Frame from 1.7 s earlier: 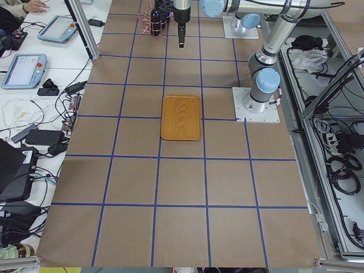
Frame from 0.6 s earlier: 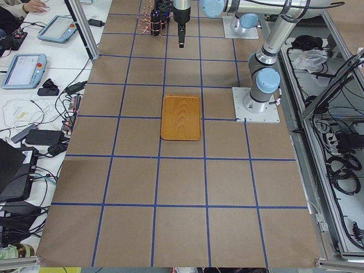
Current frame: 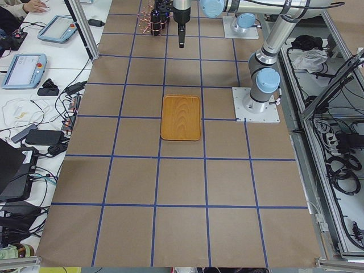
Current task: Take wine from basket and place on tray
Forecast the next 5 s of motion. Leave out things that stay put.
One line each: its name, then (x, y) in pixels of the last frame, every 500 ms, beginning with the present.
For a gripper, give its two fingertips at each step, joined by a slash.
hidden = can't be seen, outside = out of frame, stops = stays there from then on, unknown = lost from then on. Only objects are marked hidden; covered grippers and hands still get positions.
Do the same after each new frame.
robot's left gripper: (182, 48)/(182, 37) (182, 48)/(182, 37) (182, 48)/(182, 37) (182, 48)/(182, 37) (182, 49)/(182, 38) (182, 49)/(182, 38) (181, 49)/(181, 38) (178, 49)/(179, 38) (178, 50)/(178, 38) (178, 50)/(177, 39) (176, 52)/(176, 41)
robot's right gripper: outside outside outside (157, 0)/outside (158, 1)/outside (159, 1)/outside (160, 1)/outside outside outside (173, 9)/(175, 6) (175, 34)/(177, 31)

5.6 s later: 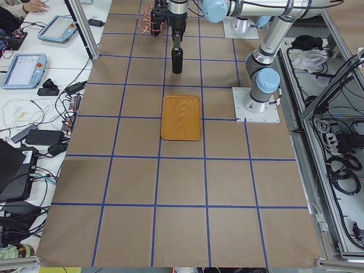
robot's left gripper: (176, 54)/(175, 42) (179, 55)/(178, 43) (180, 51)/(179, 40) (177, 42)/(178, 32) (173, 42)/(176, 32) (173, 46)/(176, 36) (174, 49)/(177, 41) (174, 50)/(176, 42) (175, 48)/(176, 46) (176, 47)/(176, 47) (174, 49)/(176, 43)
robot's right gripper: (177, 46)/(180, 42) (169, 34)/(174, 26) (166, 2)/outside outside stops

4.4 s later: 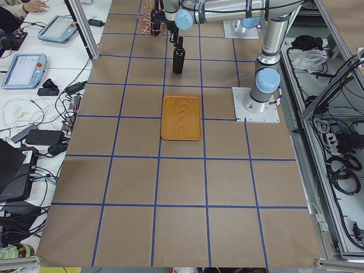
dark wine bottle: (179, 57) (178, 57) (178, 57) (177, 57) (177, 57) (175, 57) (173, 59) (173, 75) (175, 93) (176, 102) (177, 104)
robot's left gripper: (176, 47)/(176, 47) (175, 48)/(176, 44) (174, 50)/(177, 40) (175, 50)/(177, 42) (177, 49)/(179, 44) (177, 48)/(178, 45) (173, 49)/(174, 45) (171, 66)/(172, 62) (174, 88)/(175, 84) (175, 94)/(176, 89) (176, 95)/(177, 90)

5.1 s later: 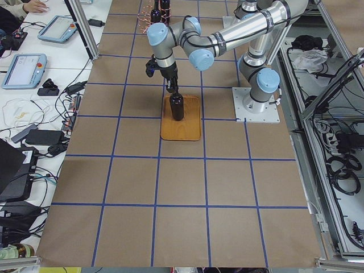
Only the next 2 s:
robot's left gripper: (176, 95)/(177, 90) (175, 92)/(177, 81) (173, 70)/(175, 58) (175, 50)/(176, 39) (176, 47)/(177, 36)

